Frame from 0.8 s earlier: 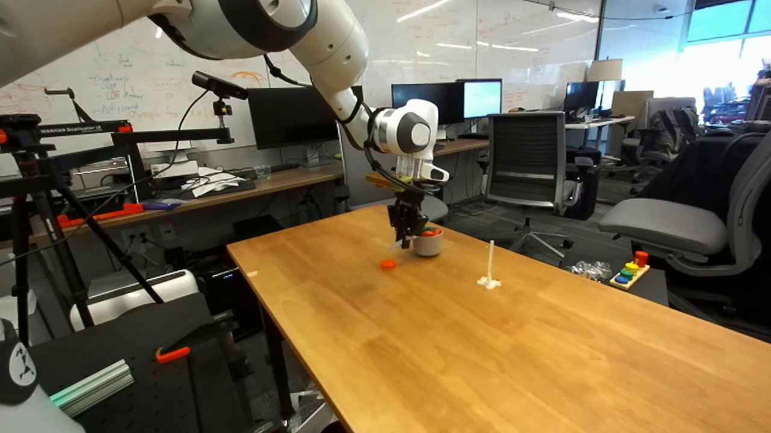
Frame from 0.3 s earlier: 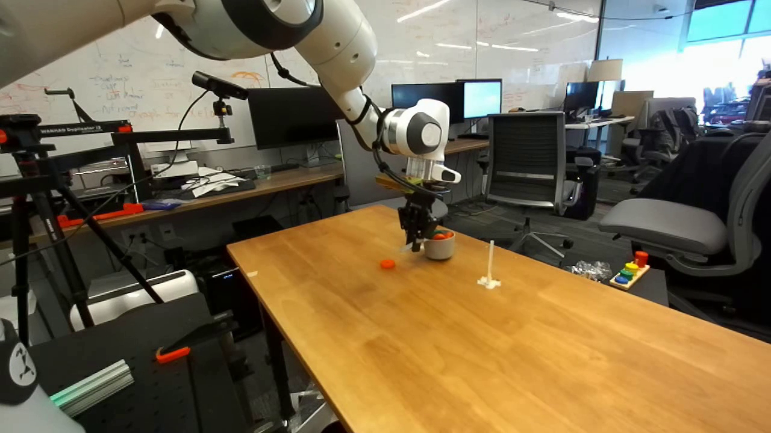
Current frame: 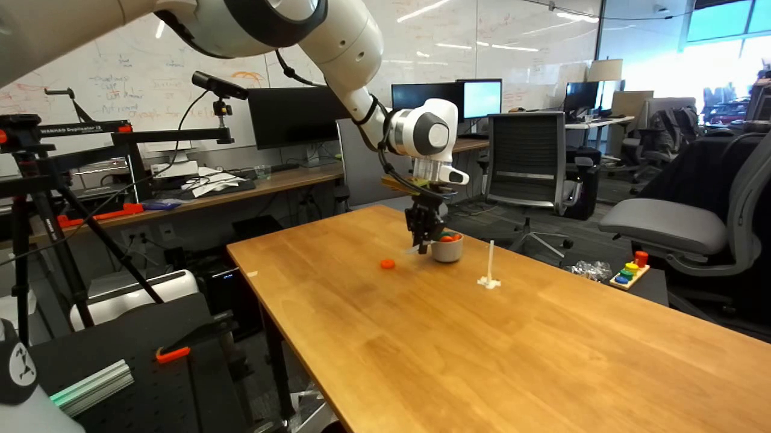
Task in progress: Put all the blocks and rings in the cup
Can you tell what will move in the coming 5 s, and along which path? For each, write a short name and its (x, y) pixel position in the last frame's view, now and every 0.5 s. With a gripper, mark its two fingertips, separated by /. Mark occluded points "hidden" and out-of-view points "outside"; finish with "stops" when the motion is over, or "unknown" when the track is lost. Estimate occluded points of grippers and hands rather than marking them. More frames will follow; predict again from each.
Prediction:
grey measuring cup with blocks: (446, 248) (456, 254) stops
gripper: (422, 254)/(417, 251) (433, 262)/(428, 258) (436, 266)/(423, 257) (431, 259)/(411, 245) (415, 237)/(395, 225) (407, 237)/(387, 226) (395, 263)/(376, 251) (392, 262)/(374, 251) (396, 264)/(377, 253) (395, 269)/(376, 258) (393, 267)/(383, 262)

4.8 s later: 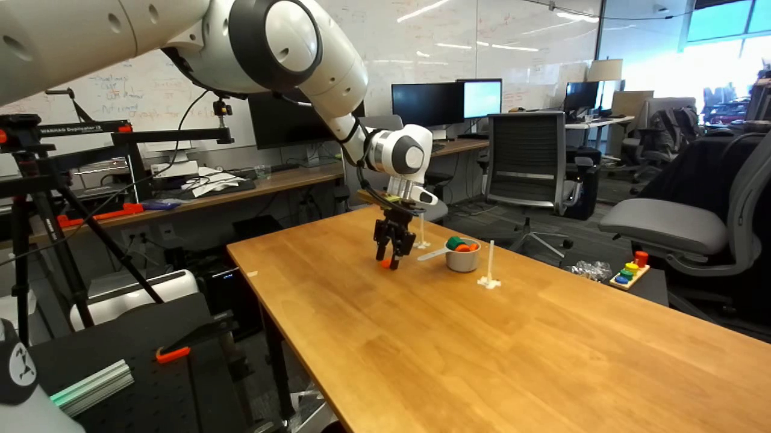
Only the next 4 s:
orange ring: (387, 263) (392, 253) (397, 243) (404, 232) (424, 219) (444, 208) (459, 209) (464, 223) (461, 234)
gripper: (394, 268)/(380, 260) (394, 267)/(385, 262) (398, 258)/(389, 253) (410, 236)/(401, 232) (431, 222)/(422, 218) (452, 210)/(442, 206) (468, 211)/(458, 206) (474, 226)/(464, 221) (469, 240)/(459, 234)

